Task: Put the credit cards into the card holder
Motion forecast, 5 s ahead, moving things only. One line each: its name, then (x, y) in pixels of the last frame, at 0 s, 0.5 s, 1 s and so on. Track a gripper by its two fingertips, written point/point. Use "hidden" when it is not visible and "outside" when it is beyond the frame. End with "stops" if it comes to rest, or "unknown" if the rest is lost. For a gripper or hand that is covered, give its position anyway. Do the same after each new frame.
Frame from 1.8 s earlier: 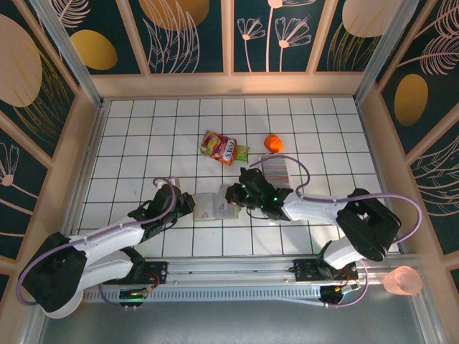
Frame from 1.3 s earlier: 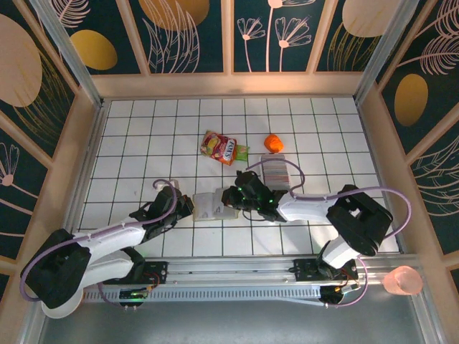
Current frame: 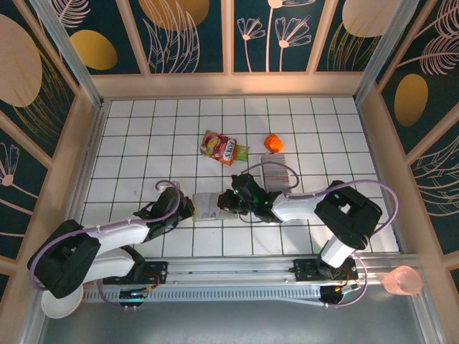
white credit card: (217, 204) (215, 204) (213, 205) (211, 205) (208, 205) (206, 206) stops
robot's right gripper: (219, 202)/(219, 202) (218, 203)/(218, 203) (215, 202)/(215, 202) (213, 202)/(215, 203) (211, 202)/(217, 203) (206, 203)/(213, 203) (211, 202)/(219, 202) (218, 203)/(218, 203) (213, 203)/(213, 203) (205, 207)/(208, 206) (207, 205)/(213, 205)

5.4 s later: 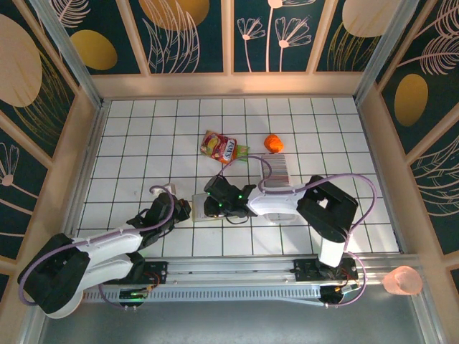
robot's left gripper: (187, 204)/(187, 204) (188, 206)/(188, 206) (189, 207)/(189, 207) (190, 206)/(195, 204) (190, 202)/(193, 201) (191, 205)/(197, 201) (194, 207)/(200, 203) (196, 203)/(201, 200) (197, 202)/(202, 199) (201, 201)/(204, 199) (202, 201)/(204, 199)

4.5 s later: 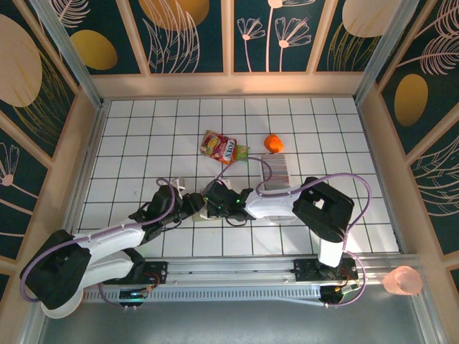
robot's left gripper: (201, 201)/(204, 199) (202, 201)/(204, 199) (202, 201)/(204, 199) (202, 200)/(204, 199) (202, 200)/(204, 199) (202, 199)/(204, 198) (201, 199)/(201, 199) (198, 200)/(198, 200) (196, 201)/(196, 201) stops
robot's right gripper: (215, 207)/(215, 207) (215, 207)/(215, 207) (215, 207)/(215, 207) (218, 208)/(220, 208) (226, 209)/(233, 209) (226, 211)/(235, 211) (224, 211)/(233, 210) (218, 210)/(227, 210) (212, 210)/(221, 210) stops

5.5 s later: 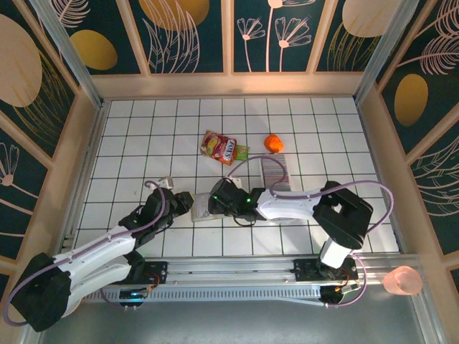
robot's left gripper: (186, 198)/(190, 196) (192, 205)/(195, 203) (191, 206)/(194, 205) (191, 205)/(194, 204) (185, 199)/(188, 198) (171, 197)/(175, 195) (159, 199)/(166, 194) (163, 200)/(172, 193) (181, 201)/(192, 196) (186, 200)/(198, 196) (186, 200)/(198, 197)
robot's right gripper: (214, 205)/(231, 205) (222, 203)/(235, 203) (217, 206)/(229, 206) (212, 208)/(224, 207) (204, 206)/(215, 207) (194, 207)/(205, 207) (180, 199)/(191, 199) (218, 176)/(229, 175) (257, 187)/(268, 166) (282, 203)/(282, 181) (276, 198)/(274, 182)

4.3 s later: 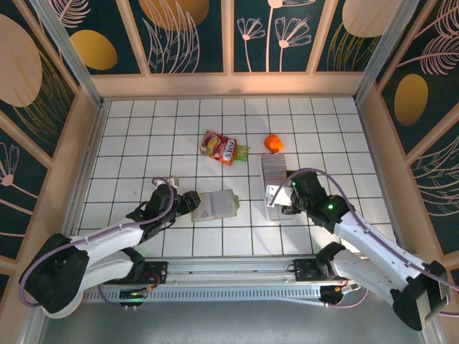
white credit card: hidden hidden hidden hidden hidden hidden hidden (241, 184) (227, 193) (216, 201) (217, 202)
robot's left gripper: (186, 200)/(197, 196) (186, 199)/(198, 195) (185, 202)/(197, 199) (186, 203)/(197, 200) (186, 204)/(197, 200) (186, 204)/(197, 200) (184, 201)/(195, 198) (185, 200)/(191, 197) (187, 207)/(190, 205) stops
robot's right gripper: (283, 200)/(286, 177) (278, 200)/(276, 179) (276, 196)/(275, 184) (277, 192)/(276, 186) (277, 191)/(277, 189) (279, 194)/(279, 194) (270, 173)/(270, 173) (243, 184)/(243, 184) (224, 193)/(224, 193) (217, 199)/(217, 199) (219, 200)/(219, 200)

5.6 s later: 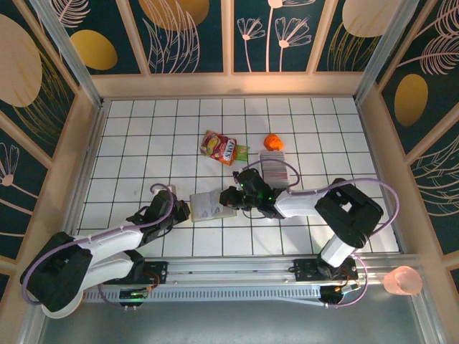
white credit card: (218, 201) (218, 201) (216, 202) (215, 203) (213, 203) (210, 204) (207, 205) stops
robot's right gripper: (220, 200)/(220, 200) (220, 200)/(220, 200) (218, 200)/(218, 200) (216, 203)/(216, 203) (215, 203)/(215, 203) (211, 203)/(213, 204) (210, 203)/(215, 204) (208, 204)/(214, 205) (204, 203)/(209, 203) (211, 203)/(218, 203) (220, 205)/(227, 205)

